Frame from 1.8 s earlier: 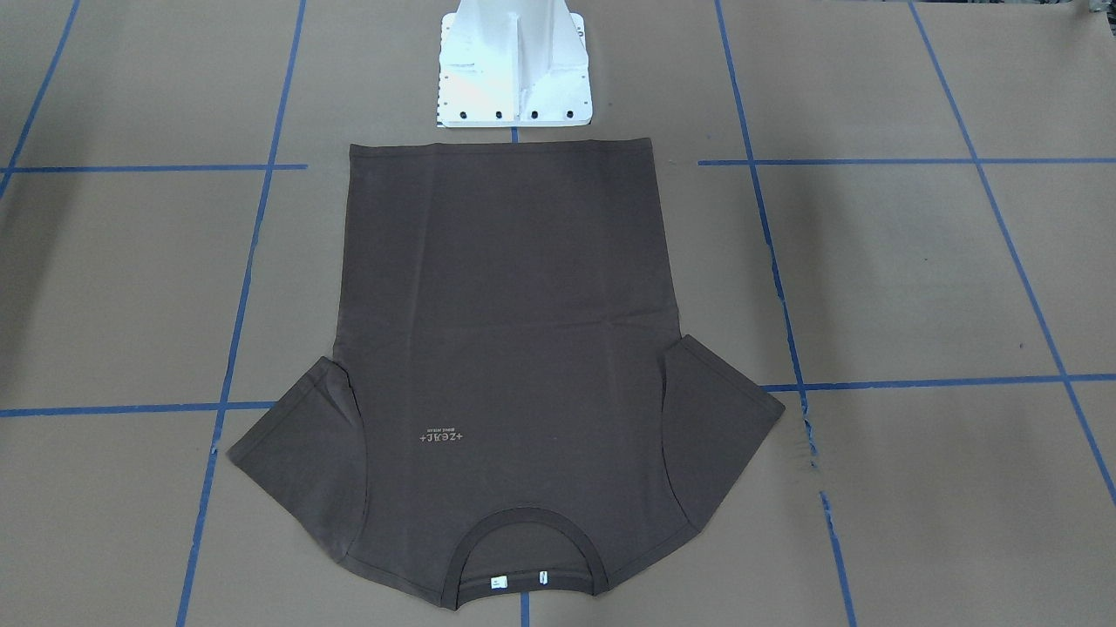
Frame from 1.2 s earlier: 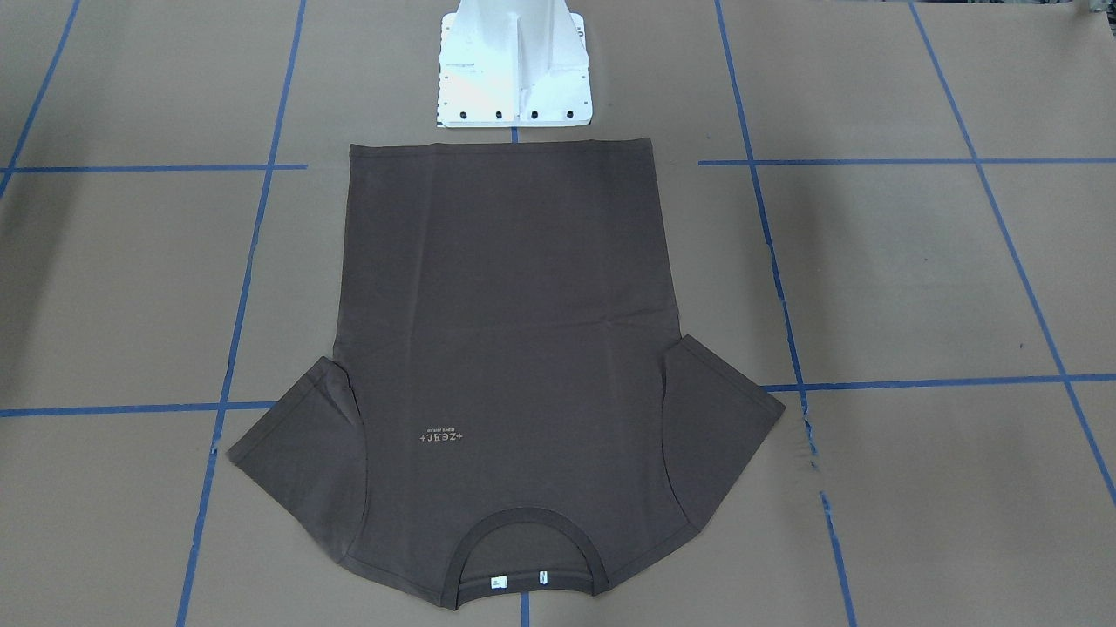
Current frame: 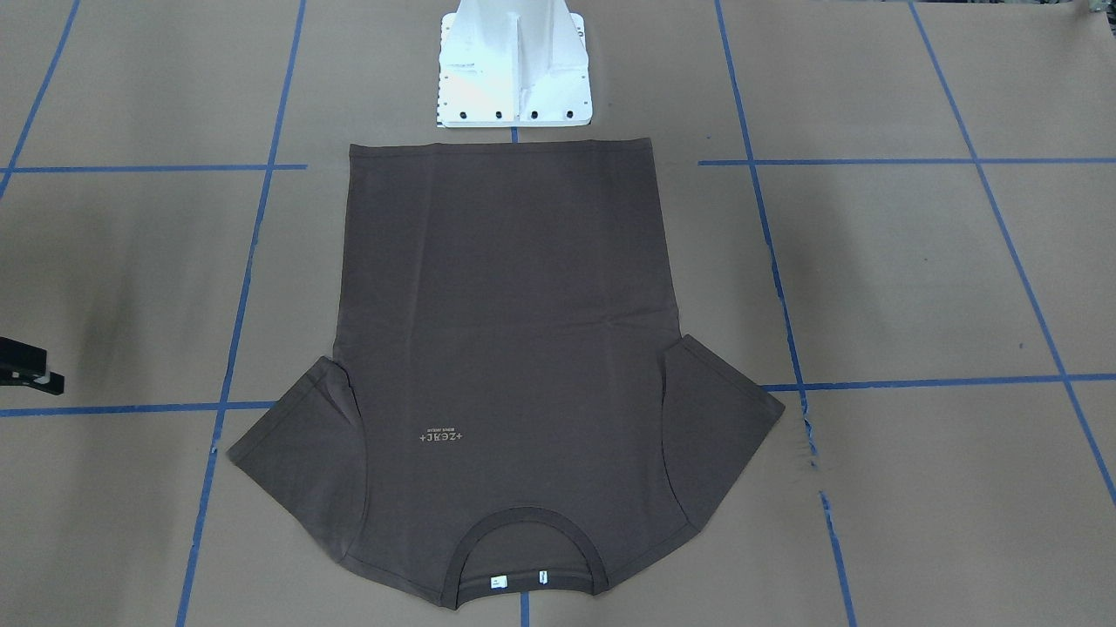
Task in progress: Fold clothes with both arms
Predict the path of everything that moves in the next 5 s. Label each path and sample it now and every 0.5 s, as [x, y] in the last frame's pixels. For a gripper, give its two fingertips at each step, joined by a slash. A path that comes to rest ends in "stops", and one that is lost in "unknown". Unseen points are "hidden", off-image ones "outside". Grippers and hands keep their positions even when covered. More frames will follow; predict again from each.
robot's right gripper: [62, 388]/outside [194, 435]/[124, 453] [263, 448]/[194, 459] [267, 447]/[200, 457] [267, 446]/[203, 454] [266, 445]/[212, 452] [260, 447]/[225, 452] [251, 451]/[249, 451] [297, 460]/[296, 460] [394, 454]/[393, 455] [438, 441]/[436, 441]

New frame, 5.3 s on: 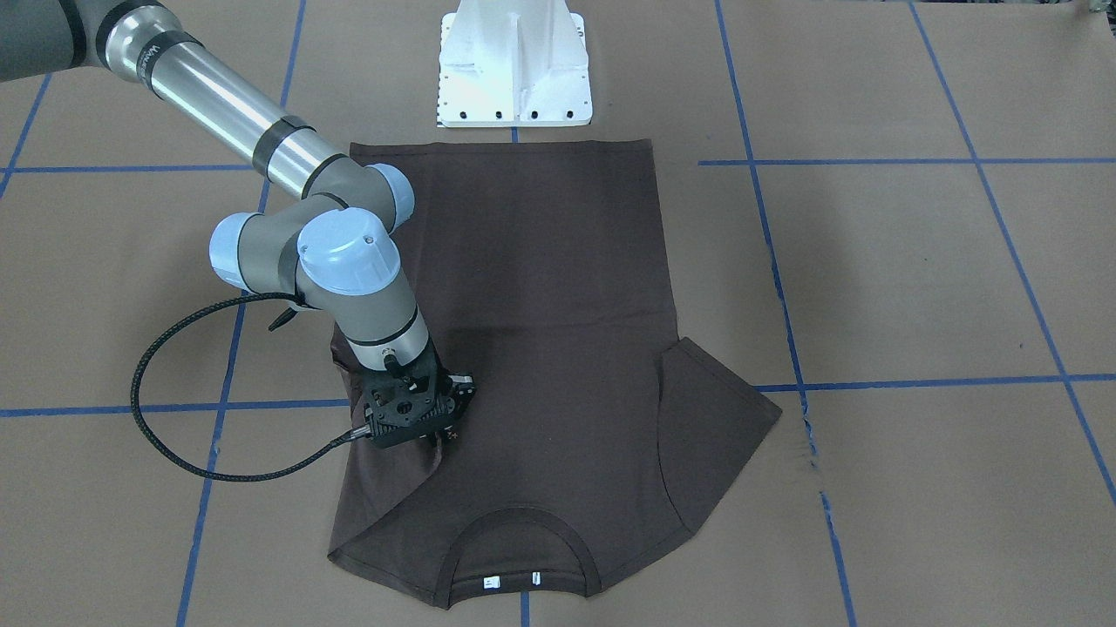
robot's left gripper: outside outside [1031, 384]/[961, 372] [857, 375]/[796, 375] [799, 391]/[741, 396] [805, 398]/[747, 405] [809, 408]/[752, 416] [806, 414]/[751, 423] [800, 415]/[748, 423] [787, 420]/[755, 425] [776, 421]/[761, 423]
robot's right gripper: [443, 439]/[437, 441] [438, 425]/[384, 440] [327, 409]/[255, 418] [242, 401]/[169, 413] [241, 395]/[169, 408] [248, 393]/[177, 407] stops

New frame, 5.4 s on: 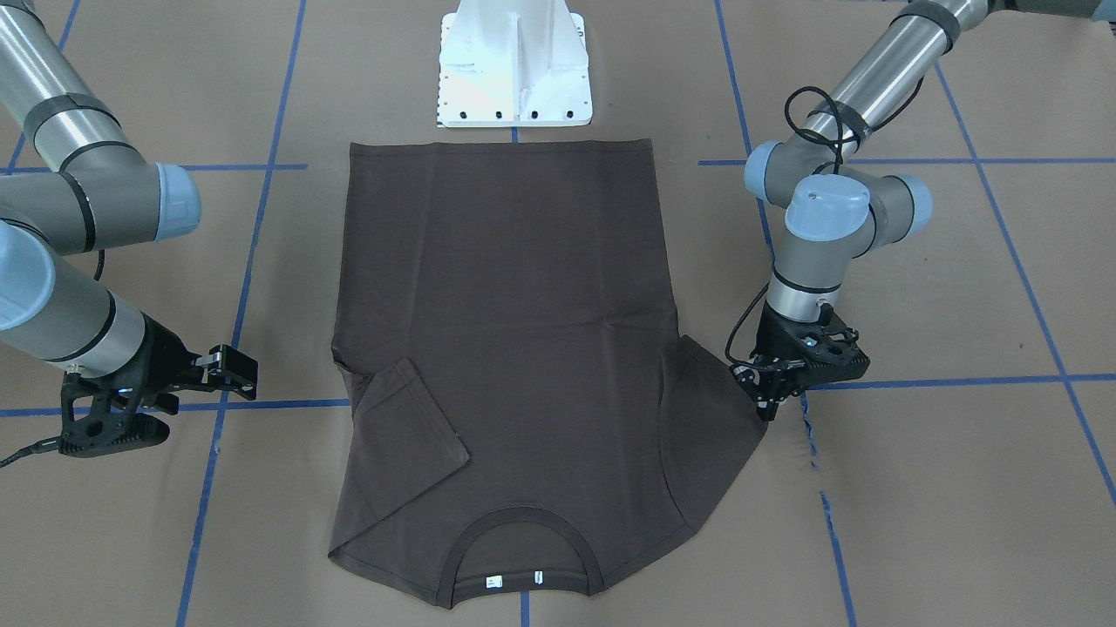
robot's left gripper: [764, 417]/[763, 417] [713, 409]/[711, 409] [610, 394]/[608, 394] [570, 401]/[569, 401] [564, 409]/[562, 409] [581, 399]/[541, 404] [655, 324]/[593, 325] [735, 253]/[673, 249] [750, 237]/[688, 232] stops
robot's right gripper: [252, 393]/[181, 407] [252, 393]/[181, 407] [252, 393]/[181, 406] [252, 393]/[181, 406] [252, 393]/[181, 406] [252, 391]/[181, 404] [268, 350]/[201, 355] [321, 223]/[261, 224] [375, 162]/[320, 161] [381, 158]/[329, 156] [381, 161]/[331, 159]

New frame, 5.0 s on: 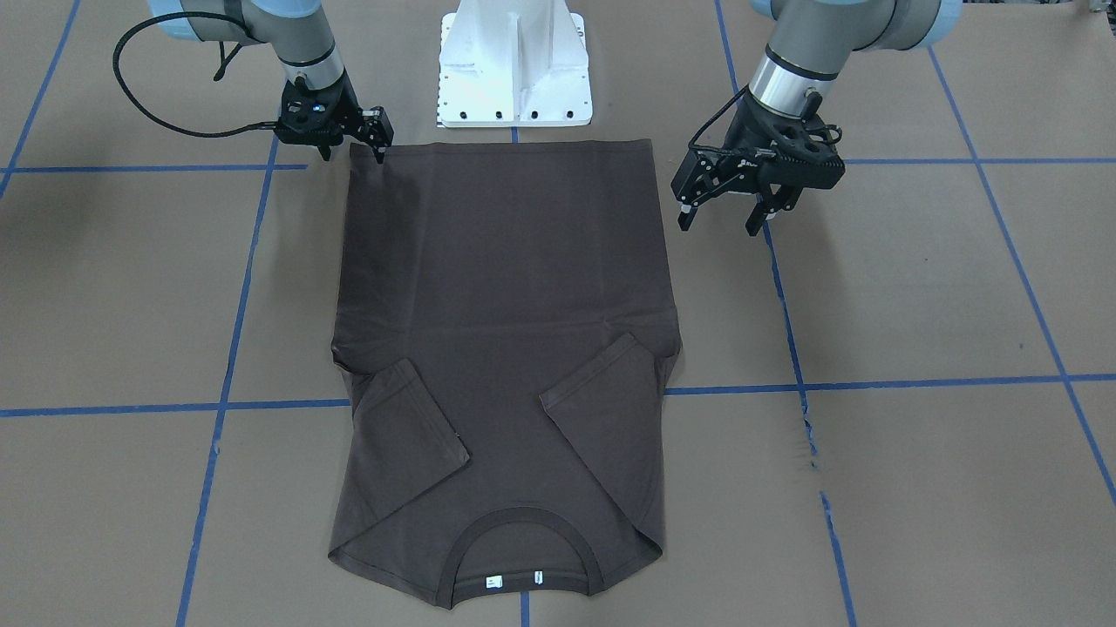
robot's left gripper: [747, 234]/[685, 228] [747, 233]/[685, 227] [747, 233]/[685, 227] [727, 212]/[672, 215] [677, 157]/[631, 169] [679, 136]/[637, 152] [669, 130]/[628, 147] [667, 134]/[627, 151] [656, 140]/[632, 151] [650, 143]/[639, 148] [643, 140]/[642, 140]
robot's right gripper: [380, 161]/[332, 159] [375, 160]/[343, 158] [363, 156]/[362, 156] stops

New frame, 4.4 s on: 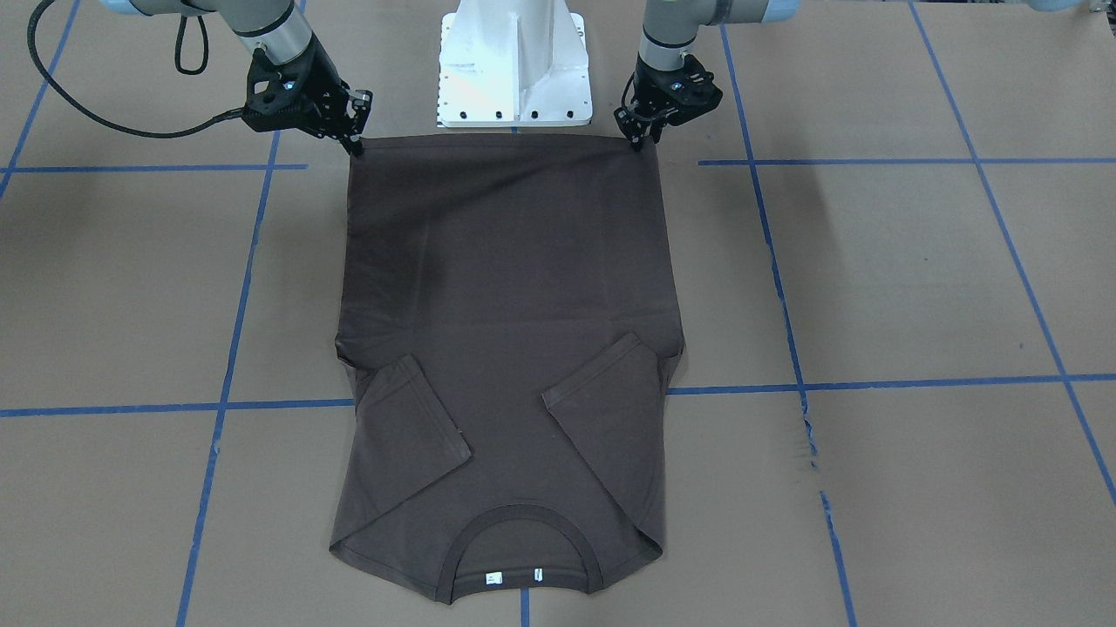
dark brown T-shirt: [506, 362] [507, 354] [509, 344] [508, 318] [506, 292] [507, 303] [508, 335] [509, 356] [509, 363] stops
robot's left gripper: [654, 141]/[636, 150] [643, 144]/[642, 145] [646, 115]/[645, 115] [640, 63]/[639, 63] [643, 69]/[641, 69] [667, 143]/[665, 143] [692, 230]/[690, 231] [719, 301]/[718, 302] [710, 346]/[708, 347] [690, 364]/[687, 365] [708, 376]/[682, 387]
robot's right gripper: [359, 152]/[357, 153] [358, 153]/[357, 153] [353, 126]/[352, 127] [346, 64]/[344, 64] [351, 87]/[350, 88] [351, 168]/[350, 168] [335, 276]/[333, 276] [314, 359]/[312, 360] [327, 397]/[325, 397] [338, 394]/[337, 394] [345, 397]/[327, 398]

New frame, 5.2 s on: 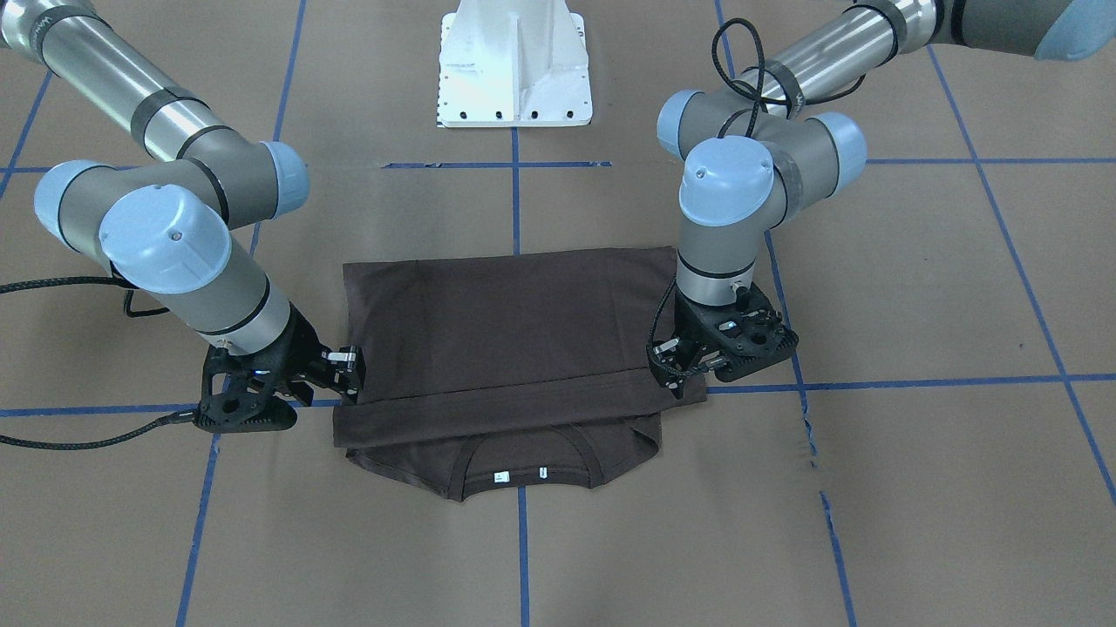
dark brown T-shirt: [509, 366] [509, 366] [509, 366] [509, 366] [505, 362] [497, 355] [465, 320] [432, 284] [403, 253] stops
robot's left gripper: [719, 377]/[680, 392] [726, 362]/[665, 385] [724, 340]/[661, 363] [723, 335]/[659, 357] [723, 334]/[660, 356] [723, 334]/[660, 355] [725, 331]/[662, 353] [703, 301]/[643, 322] [621, 221]/[575, 243] [596, 191]/[559, 212] [587, 200]/[566, 212]
robot's right gripper: [353, 397]/[313, 399] [380, 344]/[316, 347] [376, 281]/[317, 282] [382, 267]/[327, 269] [371, 270]/[346, 271] [344, 258]/[342, 258] [310, 152]/[308, 152] [346, 99]/[321, 103] [367, 138]/[310, 147] [356, 153]/[298, 161] [354, 155]/[296, 163]

